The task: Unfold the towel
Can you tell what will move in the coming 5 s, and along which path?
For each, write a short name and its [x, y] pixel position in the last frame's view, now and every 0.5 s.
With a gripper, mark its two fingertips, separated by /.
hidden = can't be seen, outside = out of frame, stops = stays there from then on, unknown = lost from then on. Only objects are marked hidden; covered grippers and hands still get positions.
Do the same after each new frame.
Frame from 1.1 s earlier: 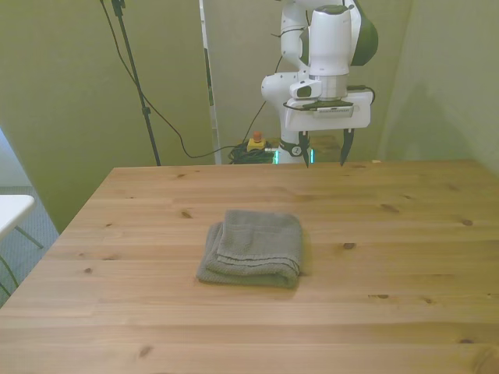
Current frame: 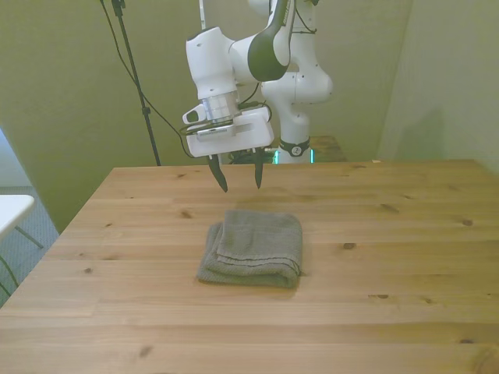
grey towel: [253, 249] [253, 249] [253, 249] [253, 249] [253, 249] [253, 249] [253, 249] [253, 249] [254, 249] [260, 249] [278, 252]
gripper: [227, 188]/[257, 184] [222, 201]/[251, 194] [222, 211]/[249, 199] [228, 214]/[255, 202] [223, 216]/[250, 205] [221, 218]/[250, 208] [227, 218]/[248, 210] [234, 216]/[243, 213] [239, 212]/[239, 211] [278, 201]/[278, 201] [366, 199]/[366, 199]

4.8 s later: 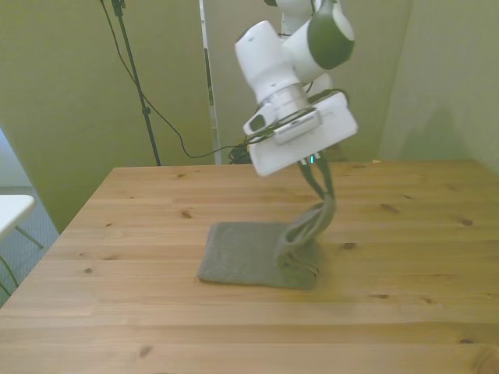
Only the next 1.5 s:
grey towel: [267, 250] [295, 254] [304, 257] [309, 261]
gripper: [338, 198]/[338, 198] [354, 208]/[354, 208] [352, 207]/[354, 206] [336, 195]/[356, 192]

